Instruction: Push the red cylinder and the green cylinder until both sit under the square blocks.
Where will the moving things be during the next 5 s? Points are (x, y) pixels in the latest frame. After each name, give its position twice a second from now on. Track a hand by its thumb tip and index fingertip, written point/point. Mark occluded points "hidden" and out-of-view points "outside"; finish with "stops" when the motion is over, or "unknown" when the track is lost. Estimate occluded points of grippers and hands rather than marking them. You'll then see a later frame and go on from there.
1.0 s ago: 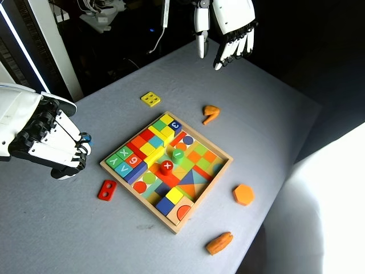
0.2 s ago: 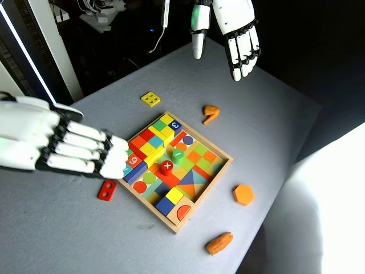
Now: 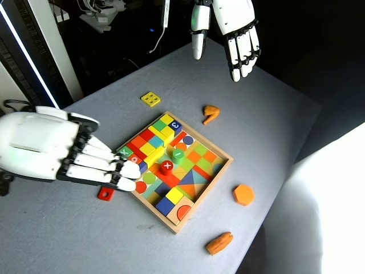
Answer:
left robot hand: (99, 143)/(135, 166) (139, 137)/(178, 157) (159, 143)/(191, 165) (163, 146)/(195, 167) (163, 148)/(194, 169) (156, 151)/(188, 173) (146, 156)/(177, 178) (136, 159)/(168, 182) (129, 164)/(162, 187) (128, 162)/(161, 185) (130, 160)/(163, 183)

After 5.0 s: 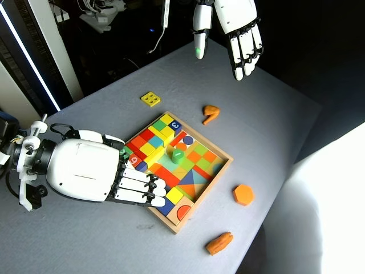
left robot hand: (130, 160)/(163, 183) (143, 141)/(181, 159) (170, 128)/(205, 147) (177, 127)/(210, 146) (179, 136)/(208, 156) (176, 135)/(206, 154) (170, 138)/(201, 157) (157, 145)/(189, 165) (143, 150)/(175, 171) (141, 150)/(172, 170) (139, 145)/(174, 166)

